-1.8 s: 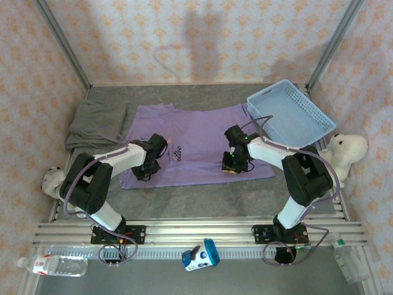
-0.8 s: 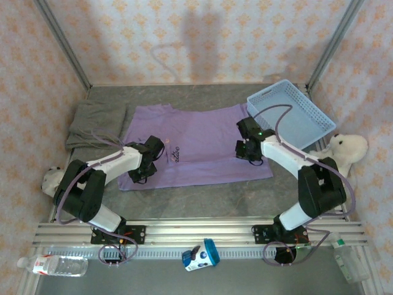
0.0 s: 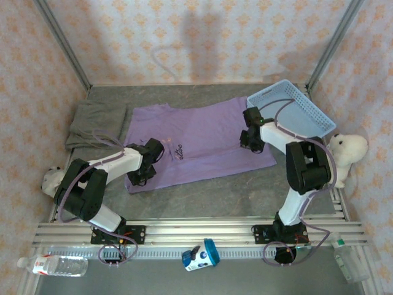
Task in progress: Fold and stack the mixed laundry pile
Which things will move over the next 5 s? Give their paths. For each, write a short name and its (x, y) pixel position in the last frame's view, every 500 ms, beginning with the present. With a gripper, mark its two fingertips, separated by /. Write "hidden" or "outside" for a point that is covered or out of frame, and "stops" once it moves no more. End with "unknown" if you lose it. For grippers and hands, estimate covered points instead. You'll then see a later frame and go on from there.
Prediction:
purple t-shirt: (196, 144) (196, 147) (200, 160) (199, 160) (199, 160) (191, 166) stops
robot's left gripper: (136, 180)/(143, 177) (135, 182)/(142, 178) (127, 185)/(136, 178) (136, 125)/(145, 119) (144, 134)/(151, 130) (127, 148)/(135, 144) (123, 124)/(132, 118) (121, 126)/(130, 119) (124, 133)/(133, 127) (130, 135)/(130, 135) (129, 116)/(129, 116)
robot's right gripper: (245, 145)/(250, 147) (247, 162)/(254, 164) (246, 176)/(257, 180) (242, 130)/(253, 135) (237, 135)/(247, 140) (223, 135)/(235, 141) (233, 103)/(244, 109) (230, 115)/(238, 118) (235, 116)/(235, 116) (235, 116)/(236, 116) (245, 106)/(245, 106)

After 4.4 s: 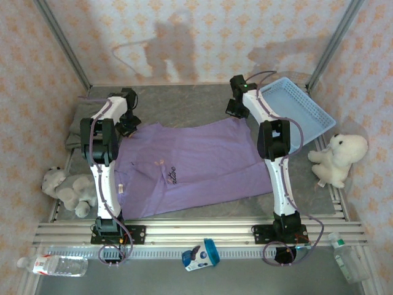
robot's left gripper: (129, 135)/(129, 135) (130, 117)/(130, 117) (129, 132)/(129, 132) (117, 151)/(131, 140) (137, 149)/(149, 141) (140, 148)/(153, 141) (147, 138)/(158, 133) (156, 142)/(160, 139) (158, 142)/(165, 138) (161, 141)/(161, 141) (167, 178)/(179, 171)
robot's right gripper: (235, 116)/(235, 116) (244, 107)/(244, 107) (251, 121)/(251, 121) (252, 132)/(261, 135) (236, 140)/(241, 142) (234, 134)/(241, 137) (227, 126)/(234, 128) (235, 126)/(242, 129) (235, 136)/(243, 139) (235, 134)/(243, 137) (234, 143)/(241, 146)

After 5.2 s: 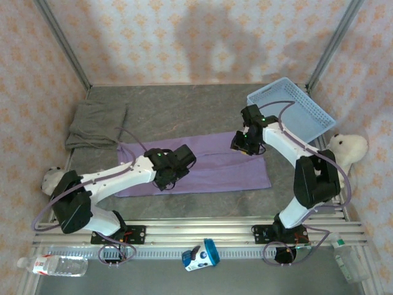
robot's left gripper: (165, 181)/(180, 171) (133, 155)/(144, 146) (142, 151)/(151, 146) (148, 151)/(150, 150) (144, 151)/(144, 151) (138, 157)/(145, 153) (140, 159)/(147, 155) (146, 160)/(146, 160) (138, 178)/(147, 173) (135, 165)/(146, 157) (138, 170)/(147, 164)
robot's right gripper: (234, 149)/(241, 151) (227, 153)/(234, 156) (183, 154)/(190, 157) (177, 156)/(185, 158) (180, 157)/(188, 159) (181, 158)/(188, 160) (183, 158)/(191, 160) (190, 146)/(197, 148) (191, 145)/(198, 147) (179, 157)/(187, 158) (170, 168)/(177, 169)

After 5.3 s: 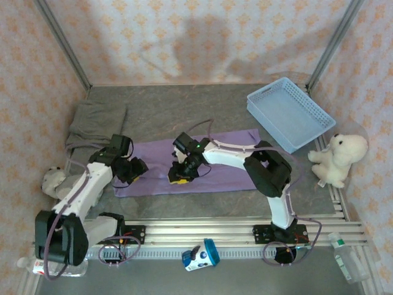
purple t-shirt: (192, 165) (192, 165) (192, 166) (191, 177) (191, 180) (194, 175) (196, 169) stops
robot's left gripper: (138, 176)/(145, 171) (135, 169)/(145, 162) (142, 169)/(146, 166) (130, 166)/(139, 160) (130, 174)/(136, 168) (135, 172)/(140, 169) (137, 161)/(143, 157) (138, 157)/(142, 154) stops
robot's right gripper: (172, 182)/(178, 182) (172, 169)/(179, 168) (175, 173)/(175, 173) (178, 196)/(185, 191) (162, 186)/(169, 181) (158, 188)/(164, 185) (162, 178)/(166, 175) (156, 167)/(157, 166) (161, 200)/(162, 199) (157, 174)/(158, 174) (143, 201)/(146, 198)

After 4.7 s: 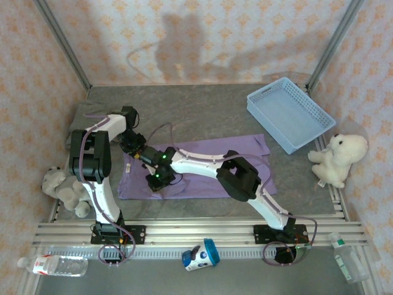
purple t-shirt: (196, 170) (195, 170) (195, 171) (195, 170) (199, 168) (203, 164) (208, 160) (208, 159) (206, 156) (203, 152) (203, 151)
robot's left gripper: (139, 156)/(142, 153) (139, 155)/(143, 153) (136, 138)/(146, 131) (155, 176)/(164, 169) (163, 163)/(170, 159) (182, 121)/(192, 118) (178, 120)/(189, 116) (186, 130)/(195, 126) (186, 122)/(194, 117) (185, 120)/(194, 115) (206, 124)/(215, 119)
robot's right gripper: (155, 189)/(157, 187) (144, 198)/(147, 195) (199, 150)/(209, 149) (220, 158)/(232, 158) (226, 165)/(236, 167) (209, 175)/(218, 178) (219, 150)/(229, 154) (236, 175)/(246, 179) (231, 183)/(241, 187) (225, 191)/(235, 195) (233, 176)/(244, 179)

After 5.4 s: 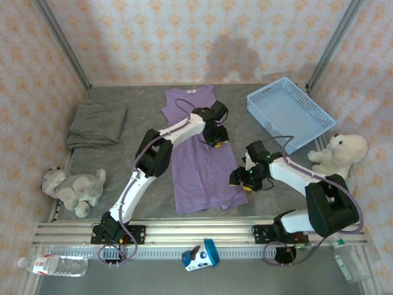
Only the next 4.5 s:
robot's left gripper: (219, 144)/(225, 142) (217, 141)/(222, 139) (216, 140)/(221, 138) (216, 140)/(221, 138) stops
robot's right gripper: (232, 184)/(243, 187) (225, 193)/(235, 196) (229, 196)/(238, 201) (234, 181)/(240, 183) (240, 194)/(240, 194) (239, 203)/(240, 204) (233, 184)/(236, 184) (234, 197)/(237, 197) (237, 205)/(243, 207) (240, 176)/(244, 178)

